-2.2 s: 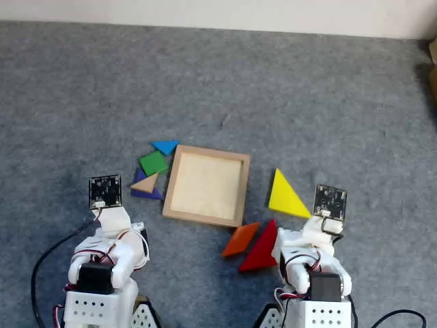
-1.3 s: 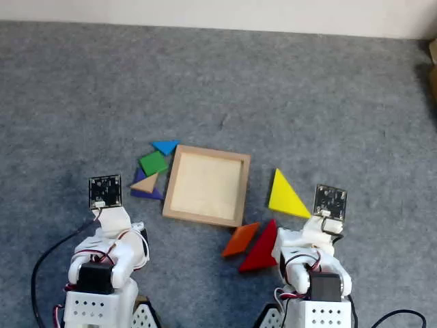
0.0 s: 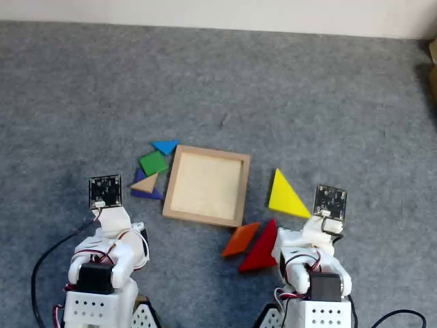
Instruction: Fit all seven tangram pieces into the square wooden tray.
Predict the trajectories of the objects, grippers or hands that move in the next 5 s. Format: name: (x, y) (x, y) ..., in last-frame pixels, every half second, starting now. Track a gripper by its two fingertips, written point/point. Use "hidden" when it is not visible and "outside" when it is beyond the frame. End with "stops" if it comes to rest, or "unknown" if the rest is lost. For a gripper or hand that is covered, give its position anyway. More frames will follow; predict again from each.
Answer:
right gripper: (311, 224)/(317, 225) (312, 198)/(320, 200) (309, 186)/(324, 186) (284, 191)/(304, 186) (275, 203)/(300, 194) (274, 206)/(300, 195) (274, 204)/(298, 194) (273, 201)/(297, 194) (271, 198)/(294, 193) (269, 193)/(291, 189) (270, 190)/(292, 187)

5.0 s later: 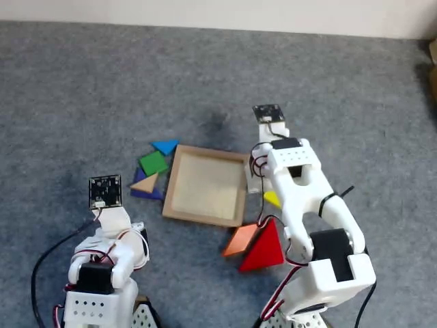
yellow large triangle: (283, 193) (284, 193) (286, 193) (287, 193) (287, 192) (288, 192) (289, 188) (267, 184) (237, 185) (228, 185) (228, 186)
right gripper: (270, 190)/(292, 187) (269, 197)/(293, 190) (271, 199)/(294, 192) (272, 198)/(295, 192) (272, 197)/(295, 191) (274, 195)/(296, 190) (276, 189)/(297, 185) (254, 183)/(275, 180) (224, 181)/(245, 180) (214, 180)/(236, 181) (214, 177)/(237, 178)

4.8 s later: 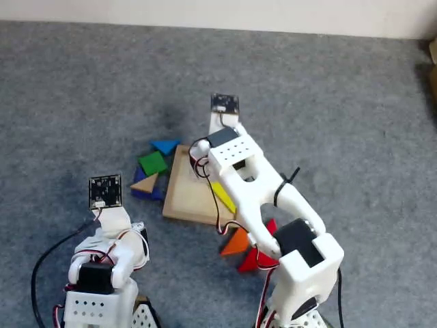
right gripper: (214, 180)/(237, 182) (213, 172)/(236, 172) (217, 177)/(239, 175) (226, 194)/(247, 190) (239, 197)/(261, 193) (262, 204)/(283, 203) (257, 231)/(282, 236) (255, 239)/(290, 246) (254, 246)/(297, 255) (253, 251)/(296, 259) (258, 247)/(290, 253)

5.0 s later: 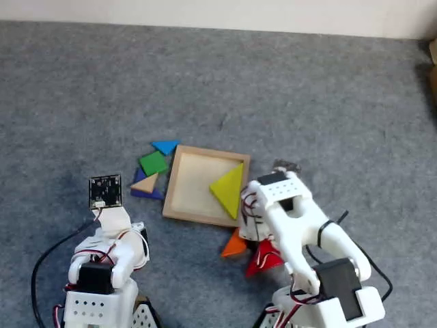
red large triangle: (268, 252) (283, 230) (280, 232) (279, 233) (279, 234) (279, 235) (276, 238) (275, 239) (274, 240) (275, 238) (276, 231)
right gripper: (258, 247)/(290, 253) (266, 225)/(301, 230) (265, 207)/(312, 212) (259, 227)/(312, 234) (263, 230)/(301, 234) (266, 228)/(298, 233) (267, 226)/(296, 231) (265, 231)/(292, 237) (264, 234)/(289, 242) (265, 232)/(289, 241) (267, 222)/(291, 229)

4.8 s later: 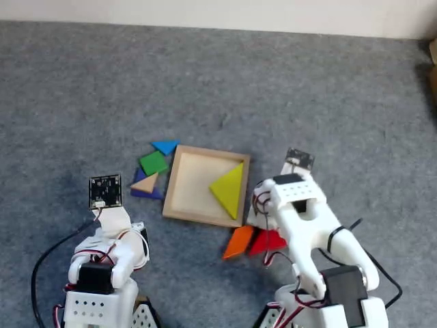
red large triangle: (275, 236) (278, 224) (281, 211) (284, 207) (285, 208) (285, 208) (284, 208) (282, 208) (282, 208) (282, 202) (282, 193)
right gripper: (266, 230)/(290, 238) (269, 212)/(292, 216) (272, 194)/(295, 195) (271, 197)/(299, 197) (267, 206)/(306, 208) (266, 208)/(307, 210) (267, 204)/(302, 206) (266, 203)/(303, 205) (264, 206)/(305, 208) (265, 202)/(303, 202) (267, 195)/(300, 193)

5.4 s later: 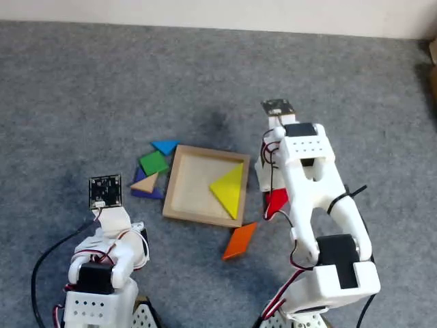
red large triangle: (281, 193) (279, 194) (278, 194) (278, 195) (277, 203) (276, 207) (276, 209) (275, 210) (278, 206) (298, 207) (309, 208)
right gripper: (266, 197)/(299, 189) (263, 199)/(294, 191) (263, 199)/(292, 192) (264, 198)/(292, 192) (266, 200)/(292, 196) (266, 205)/(291, 203) (264, 212)/(290, 211) (264, 213)/(290, 211) (266, 209)/(291, 206) (286, 209)/(311, 208) (299, 210)/(324, 210)

